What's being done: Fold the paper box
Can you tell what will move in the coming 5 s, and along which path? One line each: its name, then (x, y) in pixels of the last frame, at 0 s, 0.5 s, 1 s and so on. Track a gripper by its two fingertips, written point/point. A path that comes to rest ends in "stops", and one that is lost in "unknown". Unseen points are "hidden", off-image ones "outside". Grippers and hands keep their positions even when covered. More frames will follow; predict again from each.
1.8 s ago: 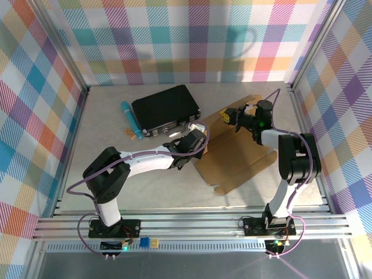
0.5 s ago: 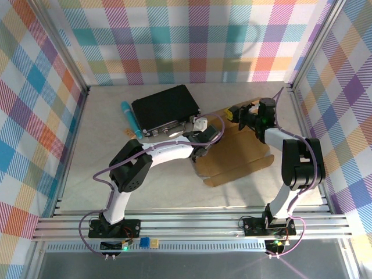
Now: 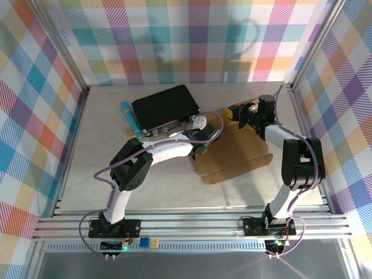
brown cardboard box: (231, 141) (230, 139) (220, 137) (212, 134) (214, 135) (216, 146) (216, 151) (216, 150) (216, 149) (215, 147) (214, 145)
black hard case: (166, 110) (166, 110) (164, 110) (161, 110) stops
teal toy microphone: (131, 120) (131, 120) (131, 120) (126, 121) stops
robot's left gripper: (191, 133)/(193, 133) (188, 129)/(194, 129) (187, 124)/(188, 124) (168, 120)/(169, 120) (177, 120)/(178, 120) (176, 126)/(177, 126) (174, 129)/(175, 129) (174, 127)/(176, 127) (175, 127)/(176, 127) (174, 123)/(175, 123) (172, 121)/(173, 121)
robot's right gripper: (224, 111)/(224, 111) (224, 109)/(224, 109) (225, 105)/(225, 112) (252, 76)/(256, 91) (258, 92)/(265, 106) (265, 80)/(269, 89) (252, 94)/(256, 102) (243, 100)/(248, 109) (241, 101)/(241, 101) (253, 108)/(258, 115) (263, 139)/(266, 143)

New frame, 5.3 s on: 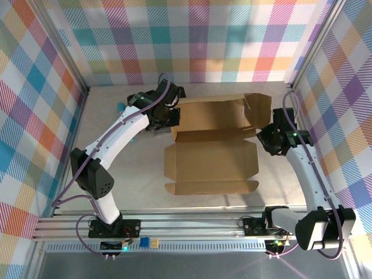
brown cardboard box: (214, 144) (215, 142) (216, 141) (217, 139) (215, 138) (212, 137) stops
robot's right gripper: (261, 137)/(263, 141) (249, 131)/(252, 135) (243, 129)/(245, 133) (251, 119)/(259, 129) (246, 126)/(248, 127) (244, 124)/(245, 124) (240, 122)/(240, 122) (227, 113)/(239, 111) (272, 80)/(283, 86) (259, 86)/(268, 91) (255, 96)/(267, 97)

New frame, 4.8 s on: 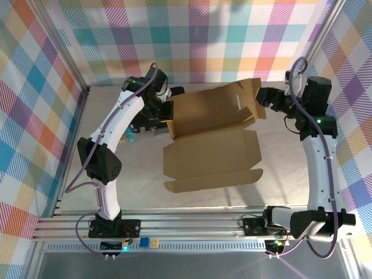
brown cardboard box: (213, 135) (212, 135) (211, 133) (214, 134) (219, 133) (217, 120) (217, 120) (217, 126) (218, 130) stops
robot's left gripper: (169, 120)/(170, 120) (169, 121)/(170, 120) (170, 119)/(171, 118) (172, 118)/(173, 118) (185, 125)/(186, 125) (191, 117)/(191, 117) (191, 120)/(192, 119) (189, 124)/(190, 124) (187, 127)/(188, 126) (185, 126)/(186, 125) (184, 124)/(184, 123)
robot's right gripper: (257, 92)/(269, 94) (250, 97)/(254, 97) (233, 98)/(233, 98) (225, 91)/(226, 90) (206, 80)/(224, 74) (267, 49)/(274, 53) (240, 65)/(245, 69) (228, 78)/(234, 80) (223, 89)/(233, 87) (230, 90)/(241, 86) (237, 89)/(240, 88)

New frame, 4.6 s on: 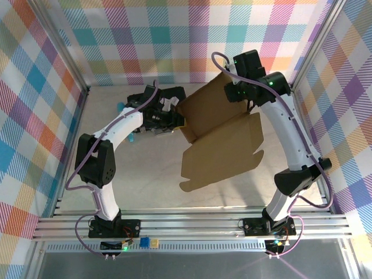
brown cardboard box: (220, 131) (218, 132) (217, 133) (216, 133) (216, 134) (215, 135) (214, 138) (216, 138) (216, 138) (216, 136) (216, 134)
robot's left gripper: (185, 125)/(186, 125) (183, 123)/(183, 122) (178, 120)/(179, 119) (173, 119)/(174, 119) (170, 119)/(171, 119) stops
robot's right gripper: (232, 91)/(242, 87) (238, 89)/(240, 88) (239, 87)/(241, 86) (238, 89)/(240, 88) (238, 93)/(243, 90) (239, 94)/(250, 91) (242, 105)/(248, 103) (243, 104)/(243, 104) (245, 102)/(245, 101) (233, 103)/(245, 101) (242, 101)/(252, 101)

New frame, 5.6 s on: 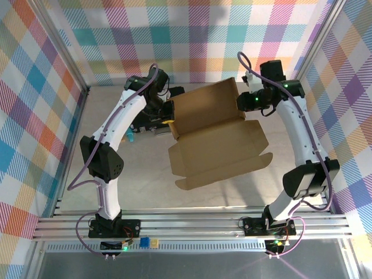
brown cardboard box: (217, 134) (218, 133) (221, 135) (218, 136) (218, 135) (215, 135) (211, 136) (207, 140) (202, 152) (199, 158) (199, 159)
robot's left gripper: (170, 121)/(171, 121) (170, 121)/(171, 121) (171, 122)/(172, 122) (171, 122)/(172, 122) (171, 122)/(172, 122) (171, 122)/(172, 122) (170, 120)/(171, 120) (166, 118)/(167, 118) (165, 127)/(167, 127) (166, 132)/(167, 133) (169, 134)/(170, 135)
robot's right gripper: (239, 105)/(244, 104) (240, 104)/(240, 104) (244, 103)/(244, 103) (236, 96)/(251, 94) (236, 94)/(246, 92) (239, 96)/(239, 96) (241, 94)/(242, 94) (239, 100)/(239, 100) (232, 116)/(245, 114) (215, 120)/(228, 115) (203, 125)/(212, 115)

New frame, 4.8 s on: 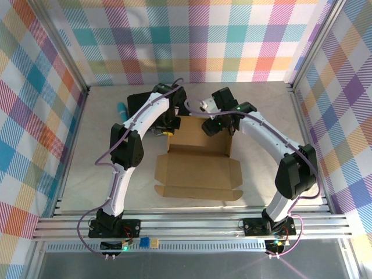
brown cardboard box: (199, 159) (199, 160) (188, 156) (192, 133) (210, 107) (212, 116) (213, 116) (213, 116) (209, 121) (203, 126) (201, 124)
robot's left gripper: (168, 135)/(169, 135) (169, 134)/(170, 135) (165, 124)/(174, 123) (150, 85)/(162, 79) (155, 124)/(167, 119) (166, 123)/(178, 118) (174, 117)/(186, 115) (184, 114)/(184, 113) (178, 115)/(178, 115) (171, 115)/(171, 115) (170, 114)/(170, 114)
robot's right gripper: (206, 128)/(216, 120) (201, 125)/(207, 116) (203, 119)/(203, 119) (218, 113)/(218, 113) (251, 127)/(251, 127) (236, 151)/(236, 151) (236, 151)/(236, 151) (232, 146)/(235, 152) (244, 108)/(259, 117) (233, 110)/(245, 112) (231, 113)/(235, 113)

